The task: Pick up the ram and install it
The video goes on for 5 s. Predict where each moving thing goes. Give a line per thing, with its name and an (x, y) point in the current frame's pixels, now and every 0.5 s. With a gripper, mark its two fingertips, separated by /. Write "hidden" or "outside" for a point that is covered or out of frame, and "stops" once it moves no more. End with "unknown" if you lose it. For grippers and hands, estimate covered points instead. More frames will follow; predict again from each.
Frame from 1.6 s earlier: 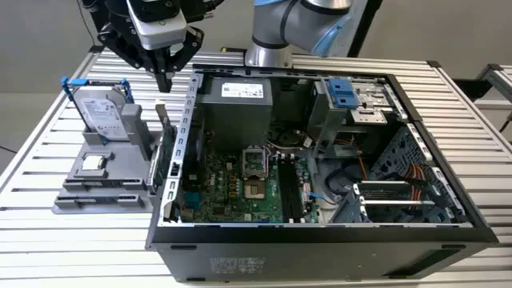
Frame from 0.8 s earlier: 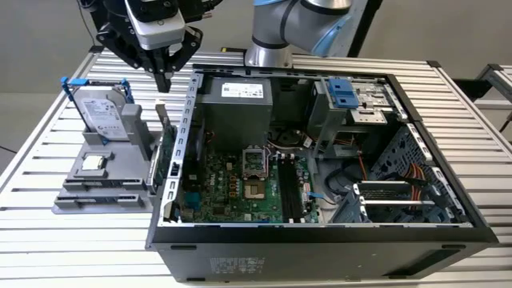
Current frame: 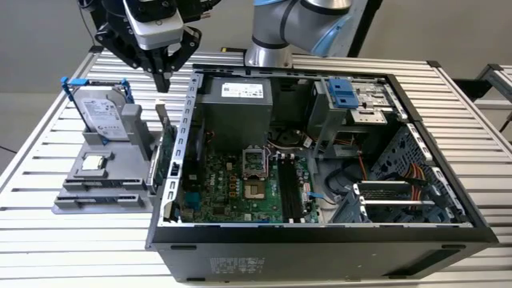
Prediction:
gripper: (166, 88)/(166, 88) (166, 88)/(166, 88) (161, 88)/(161, 88) (154, 88)/(154, 88) (142, 87)/(142, 87) (129, 87)/(129, 87) (115, 87)/(115, 87) (99, 87)/(99, 87) (89, 87)/(89, 87) (82, 86)/(82, 86) (78, 86)/(78, 86)

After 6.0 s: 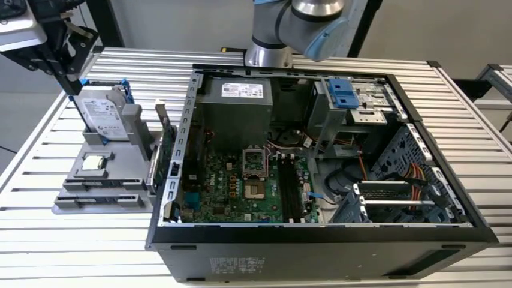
gripper: (76, 91)/(76, 91) (72, 97)/(72, 97) (68, 103)/(68, 103) (64, 111)/(64, 111) (60, 117)/(60, 117) stops

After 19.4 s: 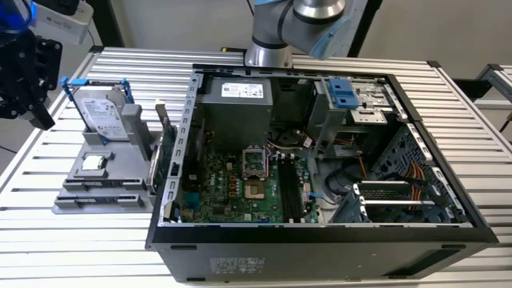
gripper: (46, 124)/(46, 124) (45, 125)/(45, 125) (45, 125)/(45, 125) (46, 126)/(46, 126) (48, 126)/(48, 126) (53, 125)/(53, 125) (57, 119)/(57, 119) stops

